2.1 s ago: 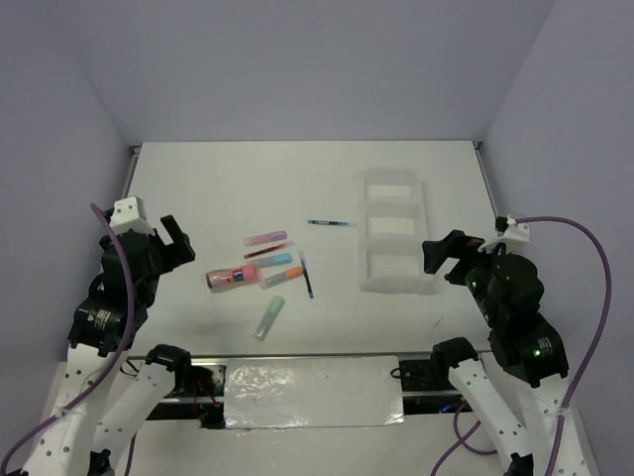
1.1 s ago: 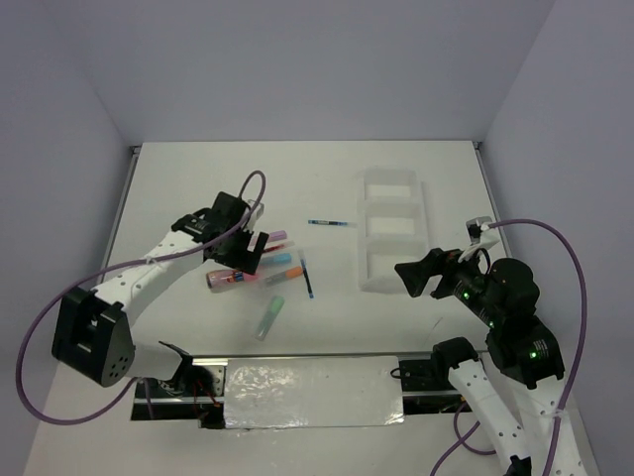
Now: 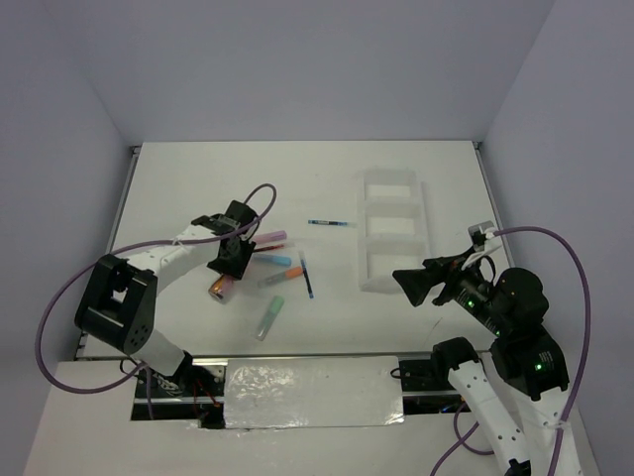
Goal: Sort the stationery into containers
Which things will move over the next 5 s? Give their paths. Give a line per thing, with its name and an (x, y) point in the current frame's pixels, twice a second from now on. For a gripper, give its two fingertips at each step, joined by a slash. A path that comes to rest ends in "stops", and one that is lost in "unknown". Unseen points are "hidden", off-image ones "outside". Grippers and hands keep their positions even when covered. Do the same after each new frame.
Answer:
clear tube with pink cap: (229, 278) (229, 275) (226, 259) (279, 218) (322, 229) (324, 234) (330, 227) (357, 206) hidden (388, 185) (388, 189)
robot's left gripper: (221, 272)/(237, 278) (219, 279)/(238, 286) (215, 255)/(235, 259) (294, 222)/(307, 225) (331, 231)/(338, 235) (330, 236)/(337, 239) (322, 235)/(335, 240) (166, 221)/(202, 202) (180, 250)/(221, 246) (186, 249)/(226, 248) (186, 249)/(226, 248)
robot's right gripper: (394, 267)/(422, 258) (395, 266)/(424, 257) (393, 263)/(422, 254) (357, 271)/(371, 257) (317, 280)/(330, 261) (316, 264)/(325, 243) (311, 257)/(319, 244) (368, 207)/(384, 218) (376, 163)/(385, 180) (376, 166)/(384, 182) (362, 156)/(380, 180)

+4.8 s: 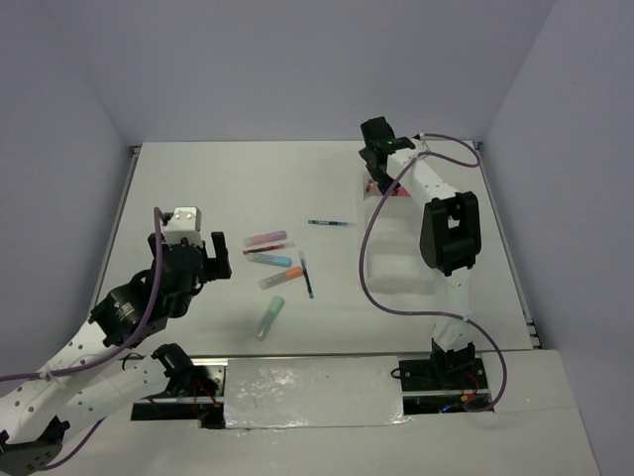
blue pen with label: (332, 223) (332, 223) (332, 223) (332, 223) (317, 216) (302, 208) (354, 205) (378, 207) (386, 226) (388, 233) hidden
robot's right gripper: (372, 160)/(386, 187) (304, 163)/(335, 160) (312, 221)/(327, 197) (321, 227)/(332, 208) (325, 225)/(327, 220) (295, 215)/(296, 214) (346, 196)/(347, 195) (373, 203)/(374, 202) (383, 202)/(389, 196) (340, 205)/(354, 190) (294, 255)/(308, 249)

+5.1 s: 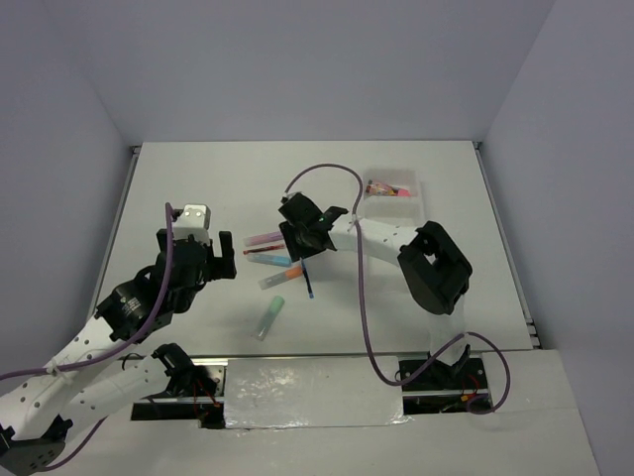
dark blue pen: (306, 275) (306, 275) (319, 271) (365, 223) (390, 209) (393, 227) (391, 227) hidden hidden (398, 229) (398, 229)
robot's right gripper: (294, 256)/(309, 251) (299, 261)/(308, 258) (304, 256)/(307, 254) (352, 196)/(354, 192) (376, 202)/(378, 198) (373, 218)/(390, 192) (296, 204)/(305, 186) (280, 248)/(281, 240) (278, 251)/(279, 243) (273, 250)/(274, 243) (274, 250)/(274, 250)

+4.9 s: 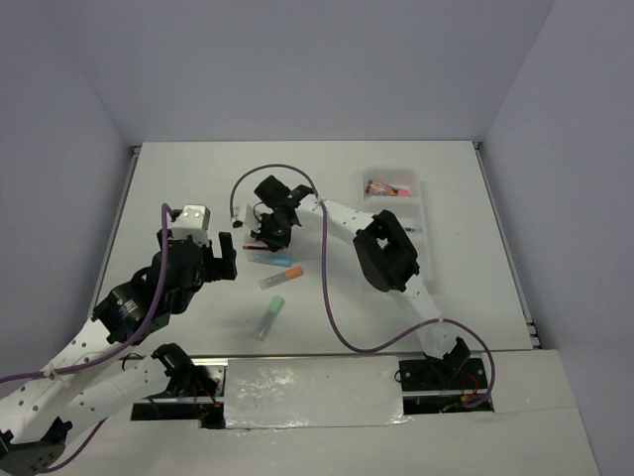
red pen: (267, 248) (286, 235) (320, 232) (354, 228) (387, 227) (389, 230) (389, 231) (389, 231) (389, 231) (389, 231) hidden
green highlighter: (269, 317) (269, 317) (269, 317) (269, 317) (269, 317) (269, 317) (269, 317) (269, 317) (280, 316) hidden (397, 268)
robot's left gripper: (196, 248)/(235, 250) (196, 248)/(235, 250) (196, 248)/(235, 250) (203, 248)/(241, 252) (203, 249)/(242, 252) (194, 249)/(233, 249) (236, 270)/(271, 276) (264, 310)/(283, 316) (309, 304)/(317, 310) (404, 251)/(410, 259) (387, 231)/(406, 260)
robot's right gripper: (274, 250)/(274, 250) (290, 242)/(290, 242) (381, 199)/(381, 199) (394, 209)/(394, 209) (385, 222)/(406, 200) (312, 217)/(338, 194) (328, 248)/(362, 247) (373, 249)/(406, 247) (393, 259)/(426, 254) (407, 261)/(440, 256) (414, 264)/(447, 257)

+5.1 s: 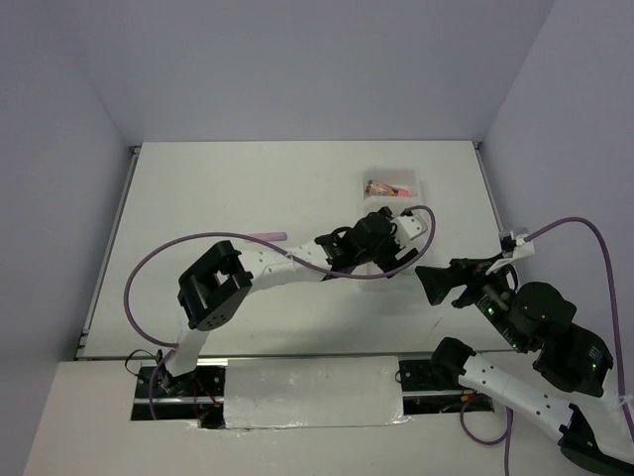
orange highlighter: hidden (281, 278) hidden hidden hidden (376, 264) (397, 258) stops
blue highlighter: hidden (269, 263) hidden hidden (267, 257) hidden hidden (267, 257) hidden (270, 259) (296, 279)
robot's left gripper: (385, 231)/(404, 259) (268, 209)/(300, 221) (256, 264)/(283, 272) (274, 272)/(288, 277) (320, 290)/(328, 295) (388, 243)/(396, 251) (354, 238)/(379, 261) (255, 230)/(284, 237) (253, 245)/(280, 252) (263, 255)/(281, 260) (293, 275)/(301, 280)
robot's right gripper: (415, 263)/(448, 257) (398, 271)/(430, 261) (383, 279)/(412, 265) (379, 279)/(408, 265) (383, 278)/(412, 264) (392, 278)/(421, 264) (396, 278)/(425, 264) (390, 281)/(418, 266) (387, 281)/(415, 265) (381, 280)/(409, 265) (380, 281)/(408, 265)

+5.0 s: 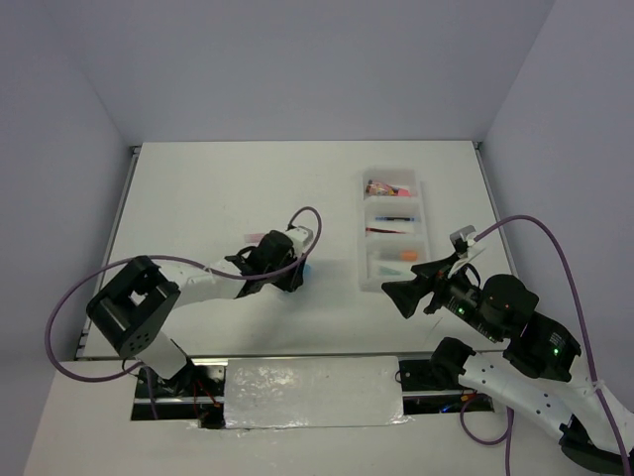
blue highlighter: (293, 281) (357, 240) (381, 261) stops
purple highlighter: (266, 237) hidden hidden (266, 237) (266, 237) (265, 237) (270, 243) (316, 237) (380, 229) (399, 252) (397, 268)
robot's left gripper: (293, 275)/(302, 280) (358, 235)/(364, 242) (380, 244)/(394, 264) (332, 210)/(359, 227) (243, 218)/(271, 202) (252, 241)/(269, 221) (261, 245)/(266, 239) (337, 236)/(345, 233) (387, 223)/(394, 226) (391, 235)/(411, 249) (313, 194)/(349, 198)
robot's right gripper: (380, 281)/(408, 265) (384, 280)/(412, 264) (393, 280)/(421, 264) (396, 279)/(425, 264) (398, 282)/(426, 266) (397, 282)/(425, 267) (395, 282)/(424, 267) (401, 280)/(430, 266) stops

